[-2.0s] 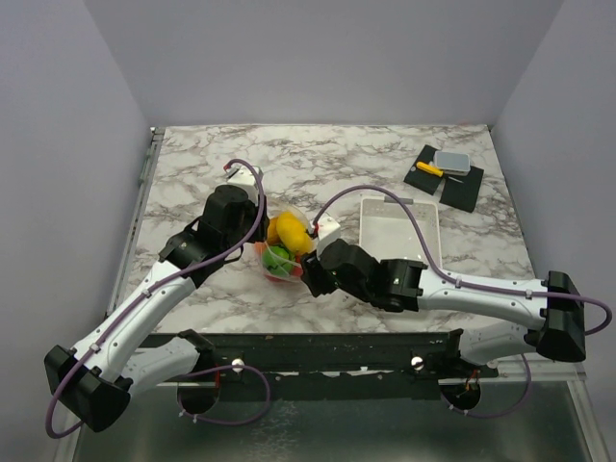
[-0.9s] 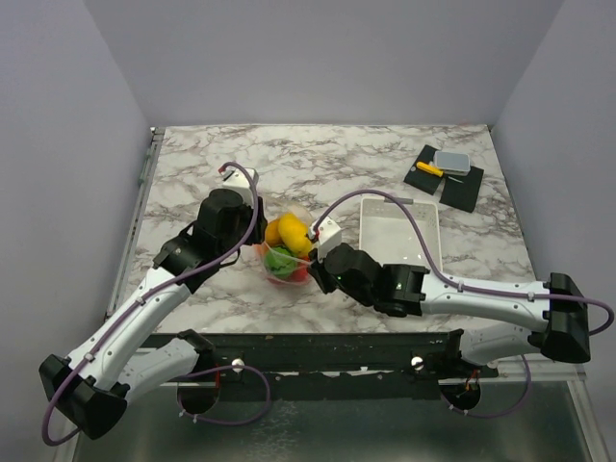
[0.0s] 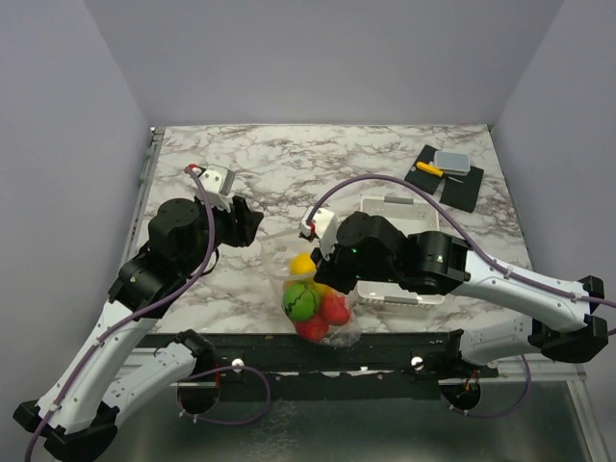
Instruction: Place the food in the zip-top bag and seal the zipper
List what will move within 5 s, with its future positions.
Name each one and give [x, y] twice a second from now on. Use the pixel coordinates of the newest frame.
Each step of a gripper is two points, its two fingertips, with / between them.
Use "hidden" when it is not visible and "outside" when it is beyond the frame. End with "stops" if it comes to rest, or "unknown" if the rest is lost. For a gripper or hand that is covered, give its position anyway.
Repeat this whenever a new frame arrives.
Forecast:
clear zip-top bag of toy food: [312, 294] [304, 318] [304, 344] [298, 337] [298, 327] [306, 330] [309, 331] [311, 325] [309, 320] [304, 315] [302, 314]
robot's left gripper: [246, 207]/[263, 213] [277, 222]/[291, 242] [292, 255]/[294, 293] [302, 278]/[293, 319] [303, 286]/[293, 326] [302, 281]/[299, 314] [304, 287]/[303, 312] [305, 293]/[305, 303] [305, 298]/[305, 298] [300, 296]/[300, 296] [298, 293]/[298, 293]
robot's right gripper: [316, 275]/[317, 274] [313, 303]/[313, 301] [308, 323]/[308, 321] [301, 319]/[300, 317] [296, 306]/[296, 304] [301, 303]/[301, 301] [305, 304]/[305, 302] [309, 302]/[309, 300] [309, 298]/[310, 295] [319, 304]/[327, 270] [308, 297]/[314, 274]

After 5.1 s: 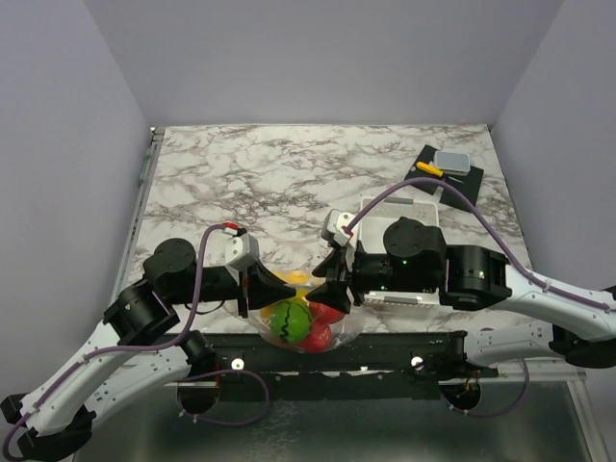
clear zip-top bag of toy food: [302, 314] [303, 316] [304, 316] [311, 323] [306, 328] [308, 331] [309, 328] [309, 324] [309, 308] [306, 298] [293, 291]
robot's left gripper: [297, 292]/[297, 292] [296, 290]/[296, 290] [294, 289]/[295, 290] [290, 266]/[295, 302] [301, 277]/[302, 299] [306, 287]/[306, 300] [306, 295]/[306, 295] [306, 294]/[306, 294] [309, 288]/[309, 289] [310, 280]/[310, 280] [316, 262]/[316, 262]
robot's right gripper: [306, 296]/[312, 274] [302, 288]/[305, 279] [301, 285]/[301, 285] [298, 297]/[298, 297] [300, 301]/[300, 301] [301, 302]/[301, 302] [301, 302]/[301, 302] [312, 293]/[312, 293] [330, 273]/[330, 273] [340, 260]/[340, 260] [322, 257]/[322, 257]

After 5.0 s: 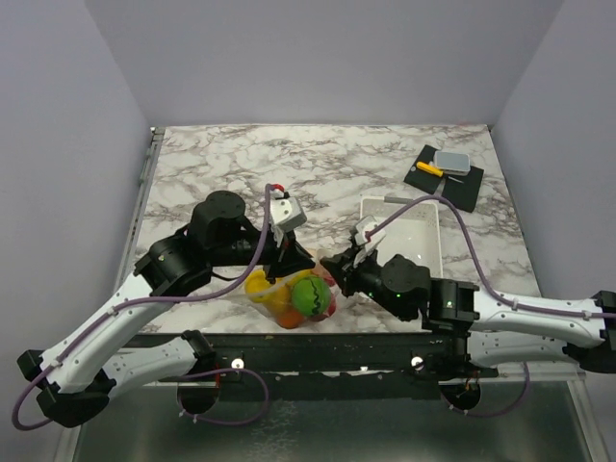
clear zip-top bag of toy food: [293, 291] [301, 291] [299, 287] [307, 285] [319, 276] [317, 278] [312, 291] [307, 303] [311, 316] [315, 315] [314, 311]
robot's left gripper: [316, 262]/[316, 262] [313, 272]/[313, 273] [311, 258]/[311, 258] [306, 258]/[306, 258] [301, 259]/[301, 259] [296, 262]/[296, 262] [301, 268]/[301, 268] [306, 277]/[306, 278] [307, 288]/[307, 288] [306, 290]/[306, 290] [302, 287]/[302, 288]
robot's right gripper: [322, 257]/[322, 257] [332, 268]/[332, 268] [329, 257]/[329, 257] [341, 247]/[341, 247] [359, 237]/[359, 237] [361, 237]/[362, 237] [342, 239]/[371, 216] [317, 286]/[333, 247] [311, 300]/[320, 262] [312, 291]/[312, 291] [312, 283]/[312, 283]

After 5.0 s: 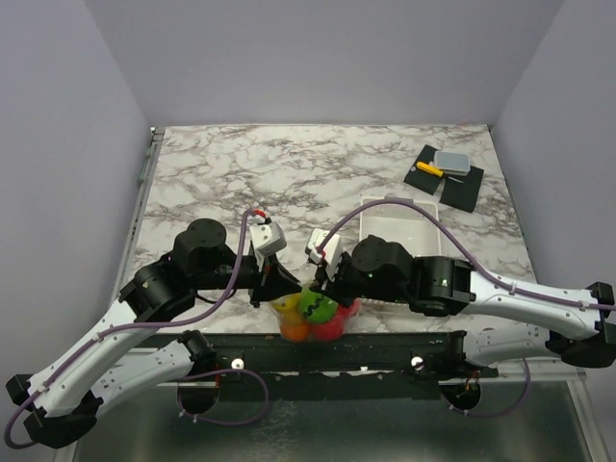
clear zip-top bag of toy food: [314, 311] [310, 295] [313, 278] [319, 261] [324, 251] [323, 267] [314, 279] [311, 295] [310, 298] [318, 299] [317, 296]
robot's left gripper: [302, 287]/[302, 287] [297, 278]/[297, 278] [289, 276]/[289, 276] [284, 271]/[285, 273] [261, 245]/[280, 268] [249, 230]/[277, 259] [271, 233]/[295, 267] [303, 250]/[315, 279] [314, 263]/[320, 280] [321, 276]/[321, 276] [320, 271]/[320, 271]
robot's right gripper: [312, 282]/[312, 282] [319, 265]/[319, 265] [333, 252]/[333, 252] [332, 248]/[332, 248] [346, 238]/[346, 238] [340, 240]/[340, 240] [324, 254]/[324, 254] [320, 270]/[320, 270] [320, 273]/[320, 273] [323, 272]/[323, 272] [331, 267]/[336, 258]

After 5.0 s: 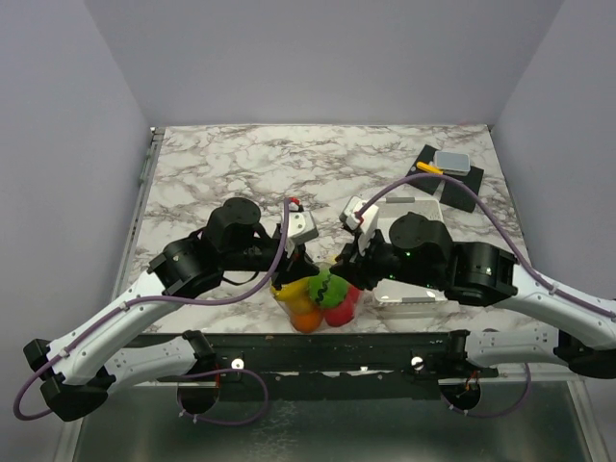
clear zip-top bag of toy food: [317, 296] [308, 262] [293, 221] [271, 190] [258, 185] [279, 198] [292, 211] [281, 227] [287, 234] stops
robot's left gripper: [320, 271]/[320, 271] [304, 243]/[304, 243] [284, 198]/[284, 198] [249, 167]/[249, 167] [265, 184]/[265, 184] [307, 218]/[307, 218] [313, 241]/[313, 241] [292, 245]/[303, 251] [284, 236]/[317, 250] [276, 215]/[314, 227] [237, 199]/[275, 203]
robot's right gripper: [330, 267]/[335, 259] [346, 250]/[361, 236] [365, 245]/[387, 233] [368, 247]/[390, 235] [366, 253]/[387, 242] [366, 256]/[388, 245] [369, 254]/[391, 243] [378, 244]/[402, 234] [372, 243]/[396, 234] [357, 241]/[384, 232] [379, 210]/[404, 209]

